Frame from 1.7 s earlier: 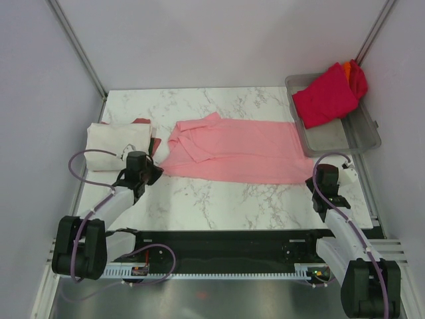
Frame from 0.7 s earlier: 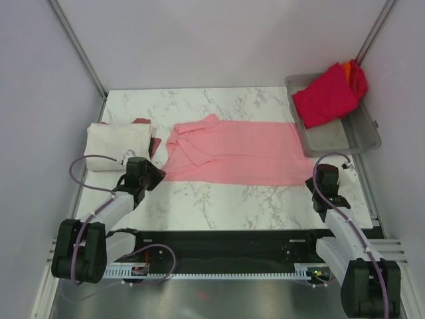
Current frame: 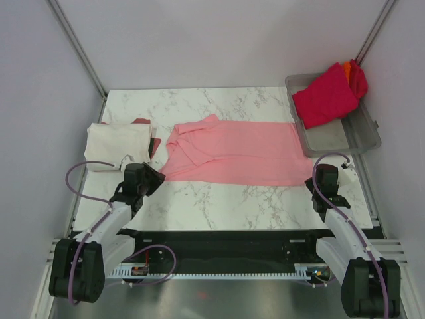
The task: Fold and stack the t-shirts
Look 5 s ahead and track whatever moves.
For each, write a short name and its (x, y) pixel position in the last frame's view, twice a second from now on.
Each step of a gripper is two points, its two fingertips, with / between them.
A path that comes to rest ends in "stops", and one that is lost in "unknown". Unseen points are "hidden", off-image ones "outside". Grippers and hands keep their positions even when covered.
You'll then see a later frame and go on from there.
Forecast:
pink t-shirt: (236, 152) (236, 152) (236, 152) (234, 151) (229, 151) (224, 157) (223, 164) (219, 137) (214, 88) (223, 129) (224, 154)
robot's left gripper: (156, 182)/(163, 175) (159, 178)/(166, 172) (159, 174)/(162, 171) (158, 173)/(158, 173) (139, 141)/(139, 141) (129, 143)/(129, 143) (104, 126)/(104, 126) (124, 68)/(124, 68) (131, 57)/(131, 57) (150, 135)/(150, 135) (151, 175)/(151, 175)
robot's right gripper: (312, 179)/(312, 179) (312, 180)/(312, 180) (311, 180)/(311, 180) (310, 181)/(310, 181) (318, 143)/(318, 143) (321, 152)/(321, 152) (348, 128)/(348, 128) (322, 78)/(322, 78) (309, 75)/(309, 75) (298, 135)/(298, 135) (300, 177)/(300, 177)

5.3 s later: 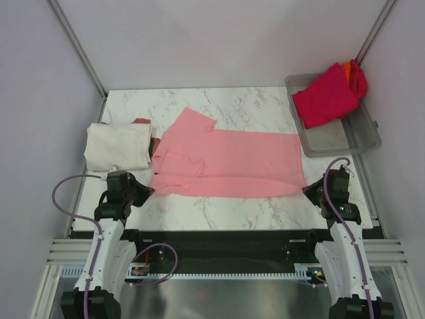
robot's left gripper: (152, 190)/(152, 190) (136, 188)/(146, 176) (147, 167)/(158, 158) (161, 161)/(169, 154) (165, 157)/(172, 152) (165, 154)/(171, 150) (170, 154)/(170, 154) (168, 145)/(168, 145) (171, 135)/(171, 135) (167, 136)/(178, 130) (175, 116)/(192, 108)
robot's right gripper: (304, 189)/(304, 189) (303, 182)/(312, 192) (257, 163)/(263, 166) (204, 161)/(211, 162) (200, 164)/(205, 165) (204, 164)/(204, 164) (204, 164)/(204, 164) (205, 158)/(205, 158) (208, 156)/(208, 156) (216, 150)/(227, 152) (262, 135)/(272, 138)

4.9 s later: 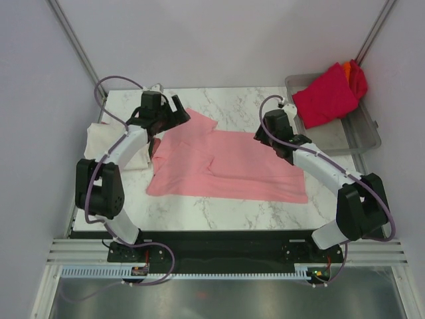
pink t-shirt: (226, 161) (226, 161) (226, 161) (226, 161) (225, 162) (222, 159) (219, 155) stops
robot's left gripper: (171, 125)/(188, 117) (181, 115)/(196, 108) (179, 115)/(192, 109) (186, 116)/(190, 114) (177, 120)/(177, 120) (163, 122)/(163, 122) (157, 121)/(157, 121) (159, 120)/(159, 120) (160, 120)/(160, 120) (163, 120)/(163, 120) (164, 113)/(164, 113)
robot's right gripper: (256, 133)/(266, 137) (265, 136)/(274, 139) (270, 135)/(279, 138) (273, 137)/(281, 141) (273, 141)/(282, 144) (276, 126)/(287, 129) (273, 118)/(283, 121) (275, 122)/(284, 124) (276, 119)/(284, 121) (279, 120)/(279, 120) (281, 119)/(281, 119)

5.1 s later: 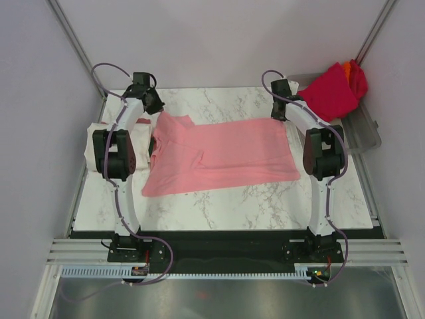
pink t-shirt: (219, 154) (219, 156) (219, 157) (220, 162) (220, 165) (220, 169) stops
robot's left gripper: (163, 109)/(163, 109) (165, 113)/(165, 113) (163, 116)/(163, 116) (158, 126)/(158, 126) (157, 137)/(157, 137) (157, 158)/(157, 158) (153, 180)/(169, 174) (158, 170)/(174, 161) (157, 169)/(171, 160) (155, 173)/(168, 163) (152, 173)/(165, 163)
robot's right gripper: (281, 119)/(281, 119) (281, 125)/(281, 125) (284, 128)/(284, 128) (289, 132)/(289, 132) (292, 138)/(292, 138) (294, 150)/(294, 150) (290, 150)/(300, 154) (226, 152)/(235, 153) (203, 147)/(219, 148) (190, 158)/(200, 158) (183, 164)/(192, 165)

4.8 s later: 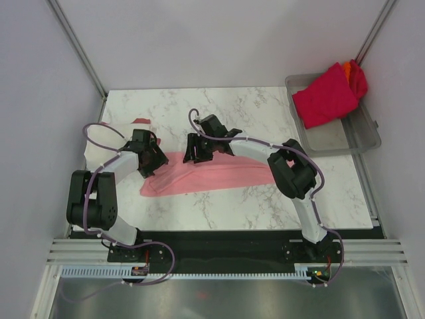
pink t-shirt: (220, 170) (218, 170) (217, 171) (216, 171) (216, 171) (216, 171) (215, 172) (213, 173) (212, 176) stops
robot's right gripper: (184, 162)/(194, 162) (187, 170)/(191, 170) (200, 184)/(204, 184) (206, 179)/(213, 178) (185, 170)/(195, 170) (176, 164)/(185, 164) (170, 170)/(178, 170) (170, 185)/(177, 184) (172, 213)/(179, 208) (181, 213)/(188, 206) (181, 211)/(189, 205)

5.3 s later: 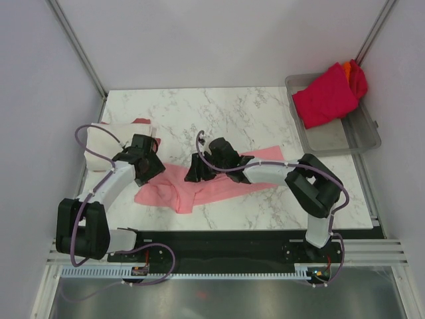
pink t-shirt: (212, 179) (214, 178) (221, 172) stops
robot's left gripper: (147, 181)/(161, 171) (150, 189)/(160, 180) (148, 190)/(153, 184) (145, 181)/(154, 172) (151, 172)/(161, 162) (153, 175)/(162, 166) (152, 176)/(162, 167) (146, 178)/(156, 168) (144, 178)/(154, 168) (149, 183)/(160, 173) (151, 177)/(165, 166)
robot's right gripper: (185, 180)/(193, 178) (188, 174)/(193, 173) (198, 150)/(206, 152) (217, 138)/(227, 139) (186, 167)/(193, 167) (178, 174)/(185, 175) (178, 176)/(179, 176) (168, 193)/(168, 193) (163, 211)/(174, 205) (217, 159)/(227, 157) (243, 152)/(255, 150)

